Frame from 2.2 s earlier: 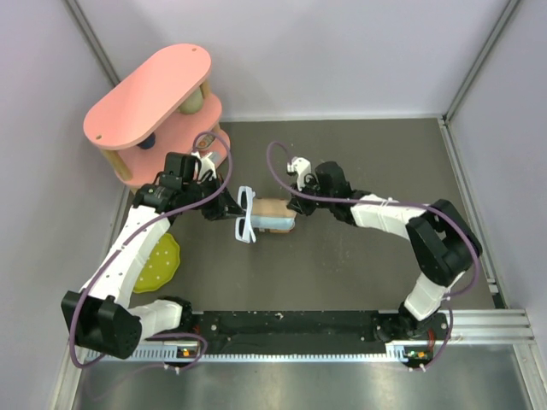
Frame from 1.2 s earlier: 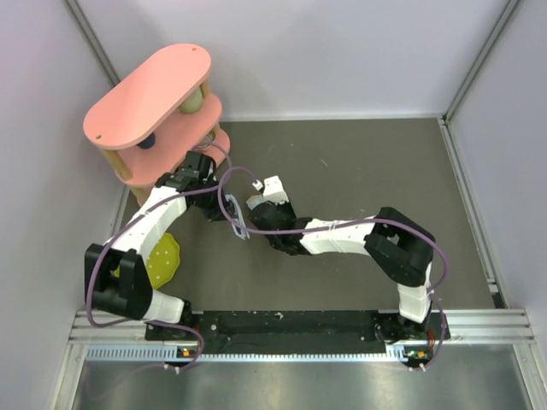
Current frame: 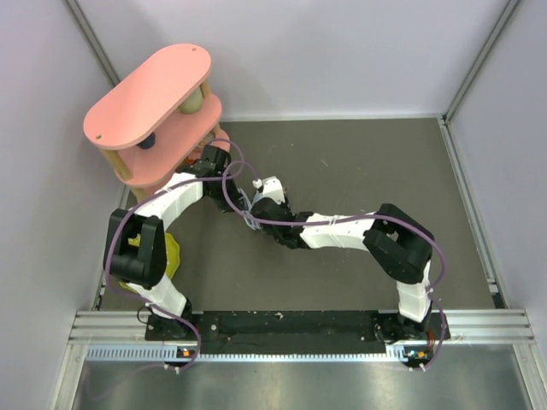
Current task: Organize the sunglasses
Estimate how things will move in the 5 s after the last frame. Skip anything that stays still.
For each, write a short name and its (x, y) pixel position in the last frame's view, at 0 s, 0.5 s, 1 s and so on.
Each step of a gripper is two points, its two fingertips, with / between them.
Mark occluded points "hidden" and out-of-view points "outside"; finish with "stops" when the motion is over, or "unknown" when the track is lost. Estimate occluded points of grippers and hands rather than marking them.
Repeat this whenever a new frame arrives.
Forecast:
robot's right gripper: (267, 219)/(279, 215) (269, 212)/(288, 208) (268, 193)/(281, 193) (270, 196)/(288, 196) (274, 206)/(284, 206) (281, 203)/(285, 203) (284, 200)/(285, 200) (283, 201)/(284, 201) (281, 200)/(282, 200) stops

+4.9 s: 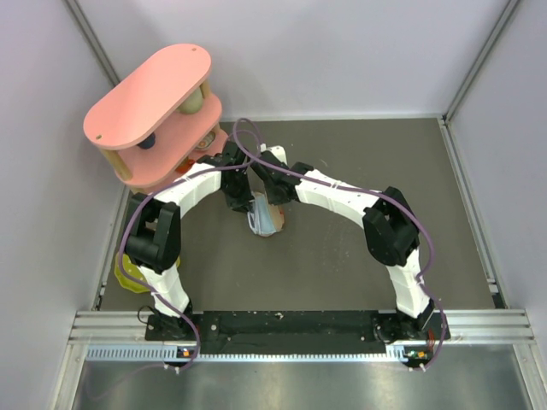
robot's left gripper: (250, 212)/(252, 211) (250, 212)/(253, 211) (244, 213)/(254, 210) (243, 207)/(250, 203) (246, 202)/(252, 198) (245, 203)/(248, 201) (245, 204)/(245, 204) stops
robot's right gripper: (277, 200)/(278, 199) (277, 200)/(278, 199) (277, 200)/(277, 200) (275, 201)/(275, 201) (275, 201)/(275, 201) (273, 200)/(273, 200) (273, 199)/(273, 199) (265, 191)/(276, 188) (250, 209)/(258, 208) (246, 215)/(253, 215) (249, 218)/(255, 218)

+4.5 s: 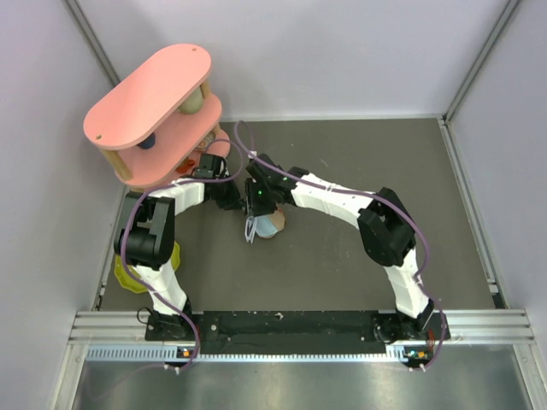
white sunglasses: (251, 220) (254, 220) (256, 220) (259, 218) (260, 216) (259, 218) (260, 218) (264, 218) stops
robot's right gripper: (246, 215)/(253, 215) (249, 218)/(255, 218) (254, 217)/(254, 217) (261, 207)/(261, 207) (259, 215)/(260, 215) (259, 218)/(260, 218) (255, 218)/(261, 216) (259, 211)/(270, 207) (263, 211)/(264, 210) (265, 216)/(265, 216) (262, 211)/(271, 208)

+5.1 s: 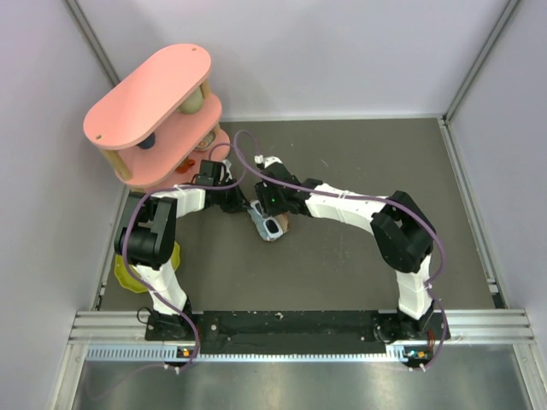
robot's right gripper: (262, 211)/(272, 208) (262, 216)/(269, 213) (265, 215)/(269, 214) (262, 216)/(266, 214) (258, 214)/(267, 211) (261, 215)/(268, 212) (259, 207)/(260, 207) (261, 214)/(262, 214) (264, 221)/(265, 220) stops

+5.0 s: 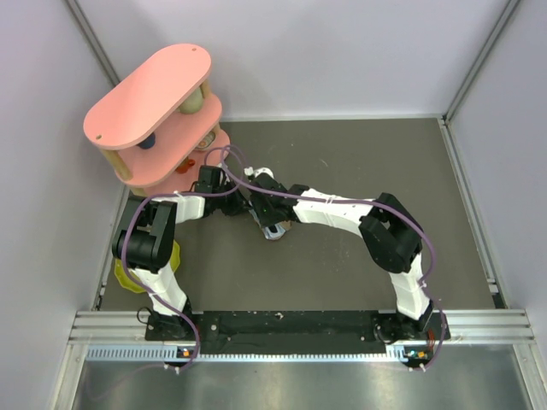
robot's left gripper: (252, 208)/(253, 207) (252, 208)/(253, 207) (254, 209)/(255, 209) (255, 211)/(256, 210) (247, 211)/(252, 207) (247, 206)/(250, 205) (262, 197)/(262, 197) (264, 210)/(264, 210) (263, 204)/(265, 203) (253, 216)/(253, 216) (257, 228)/(257, 228)
robot's right gripper: (261, 222)/(268, 219) (266, 192)/(278, 188) (275, 210)/(282, 206) (282, 211)/(284, 210) (282, 210)/(283, 208) (283, 209)/(285, 208) (283, 209)/(285, 208) (283, 210)/(285, 209) (283, 211)/(285, 210) (286, 211)/(288, 210) (281, 209)/(289, 204)

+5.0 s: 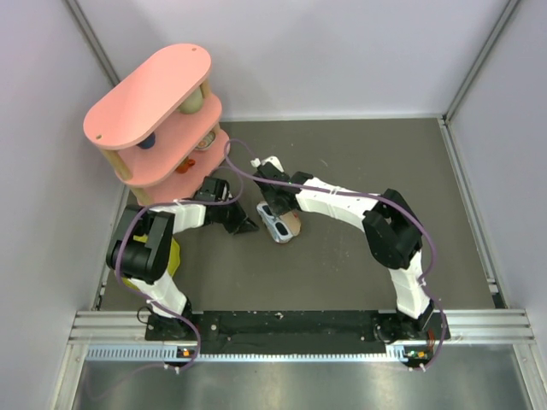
robot's left gripper: (258, 228)/(258, 228) (260, 224)/(260, 224) (263, 224)/(263, 224) (264, 226)/(264, 226) (264, 226)/(264, 226) (266, 223)/(266, 223) (265, 223)/(265, 223) (265, 220)/(265, 220) (265, 219)/(265, 219) (253, 222)/(253, 222) (244, 229)/(244, 229)
robot's right gripper: (280, 209)/(290, 204) (279, 209)/(288, 205) (280, 210)/(288, 206) (270, 213)/(283, 206) (265, 215)/(279, 208) (259, 220)/(270, 215) (262, 218)/(272, 214) (275, 221)/(285, 217) (278, 221)/(284, 218) (275, 221)/(283, 216) (268, 226)/(291, 212)

